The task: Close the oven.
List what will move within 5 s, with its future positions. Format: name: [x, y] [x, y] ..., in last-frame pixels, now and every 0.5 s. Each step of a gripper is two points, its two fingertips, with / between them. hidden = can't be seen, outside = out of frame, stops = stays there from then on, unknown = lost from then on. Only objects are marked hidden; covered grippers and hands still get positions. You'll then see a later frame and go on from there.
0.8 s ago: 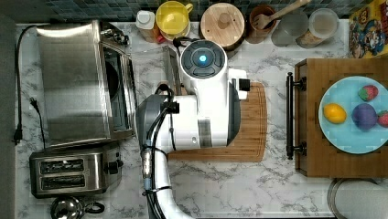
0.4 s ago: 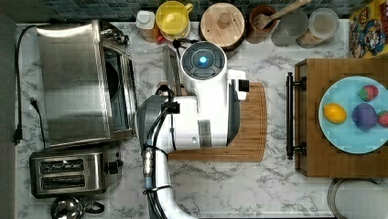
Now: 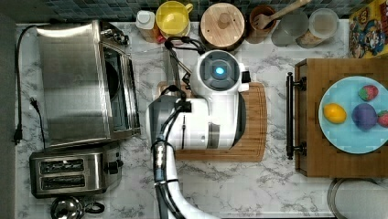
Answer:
gripper: [205, 93]/[201, 90] [211, 101]/[206, 100] [217, 91]/[212, 90] [195, 90]/[191, 90] [191, 87]/[187, 87] [195, 93]/[191, 93] [192, 87]/[189, 86] [189, 88]/[186, 87] [184, 92]/[181, 91] stops

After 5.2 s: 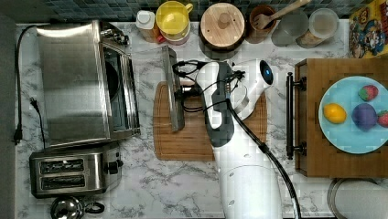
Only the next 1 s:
gripper: [184, 92]/[180, 92] [180, 91]/[176, 91] [173, 90]/[169, 90]

